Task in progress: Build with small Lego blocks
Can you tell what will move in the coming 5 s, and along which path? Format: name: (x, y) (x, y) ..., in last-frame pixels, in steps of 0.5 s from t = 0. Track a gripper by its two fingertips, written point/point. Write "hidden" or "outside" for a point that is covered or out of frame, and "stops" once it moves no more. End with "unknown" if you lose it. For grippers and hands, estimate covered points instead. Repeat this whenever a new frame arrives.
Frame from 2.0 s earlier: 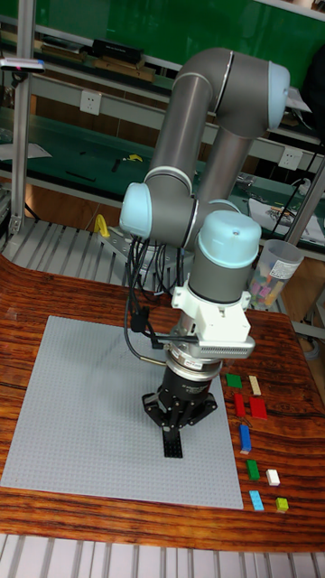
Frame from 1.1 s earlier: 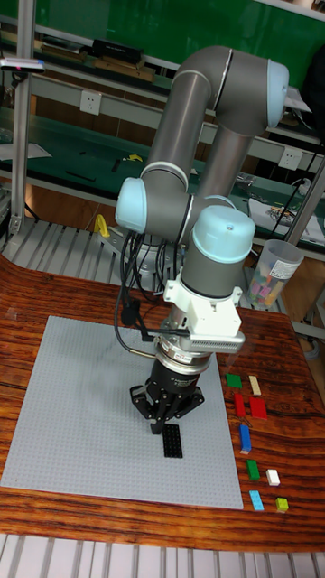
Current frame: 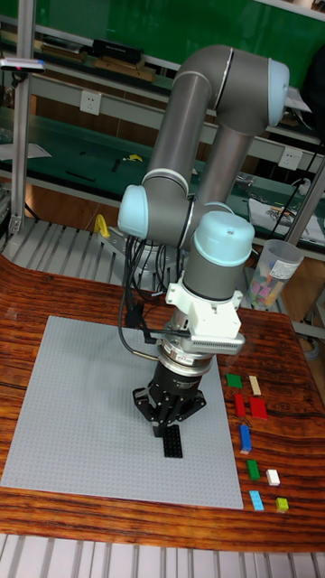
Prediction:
black two-finger gripper: (156, 436)/(160, 436) (157, 436)/(161, 437) (157, 437)/(162, 437) (157, 436)/(162, 436) (157, 435)/(161, 435) (158, 434)/(162, 435) (158, 434)/(163, 434) (159, 432)/(164, 433) (161, 432)/(166, 433) (169, 437)/(173, 437) (177, 441)/(181, 442)

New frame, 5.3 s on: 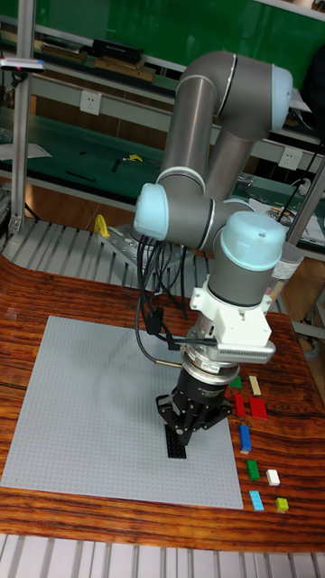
black two-finger gripper: (181, 444)/(185, 444) (185, 447)/(189, 447) (187, 448)/(191, 448) (189, 449)/(193, 449) (191, 450)/(196, 450) (189, 445)/(193, 446) (187, 441)/(191, 441) (187, 443)/(191, 444) (187, 446)/(191, 446) (189, 454)/(194, 455) (190, 458)/(194, 459)

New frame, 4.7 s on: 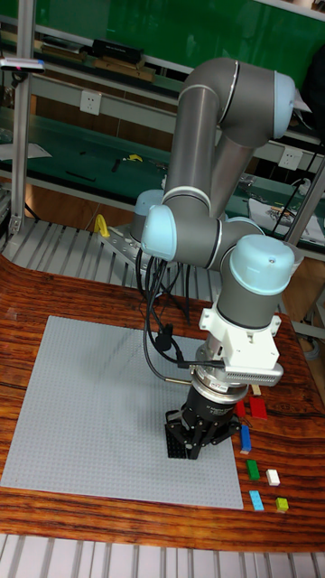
black two-finger gripper: (190, 458)/(194, 458) (189, 459)/(194, 459) (189, 458)/(193, 458) (188, 457)/(192, 457) (190, 454)/(194, 454) (191, 453)/(195, 454) (188, 449)/(192, 450) (185, 443)/(189, 444) (181, 436)/(185, 436) (175, 428)/(180, 429) (170, 423)/(174, 424)

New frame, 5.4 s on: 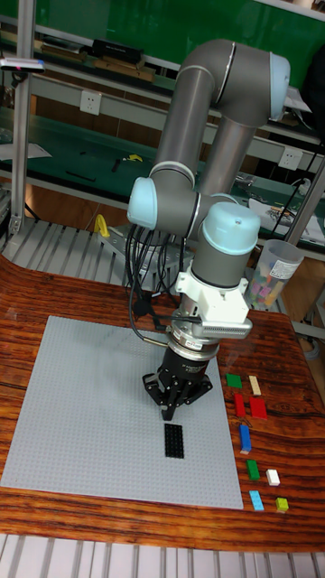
black two-finger gripper: (166, 420)/(170, 420) (166, 415)/(170, 416) (166, 411)/(170, 412) (167, 411)/(171, 412) (167, 415)/(171, 416) (166, 417)/(170, 418) (166, 419)/(170, 419) (167, 420)/(171, 421) (167, 421)/(172, 421) (168, 420)/(173, 420) (170, 417)/(175, 418)

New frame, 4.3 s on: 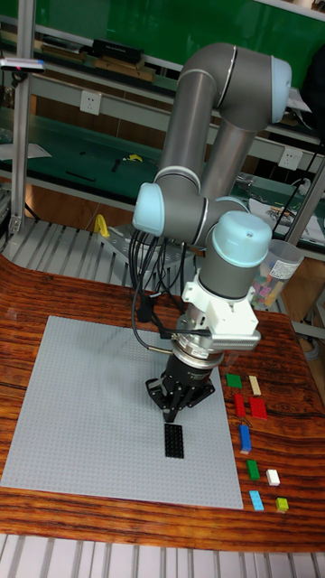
black two-finger gripper: (167, 421)/(172, 422) (169, 418)/(174, 419) (171, 416)/(176, 417) (172, 417)/(176, 417) (169, 415)/(174, 416) (168, 416)/(173, 417) stops

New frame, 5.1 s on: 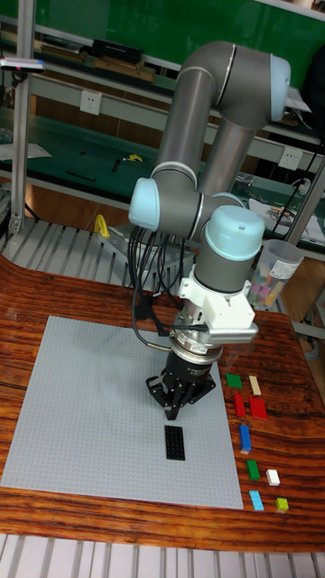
black two-finger gripper: (169, 419)/(174, 419) (171, 416)/(175, 417) (173, 420)/(177, 421) (175, 425)/(179, 425) (177, 429)/(181, 430) (180, 436)/(185, 436) (184, 442)/(188, 442) (186, 447)/(191, 447) (188, 449)/(193, 448) (189, 450)/(194, 450) (185, 448)/(189, 448)

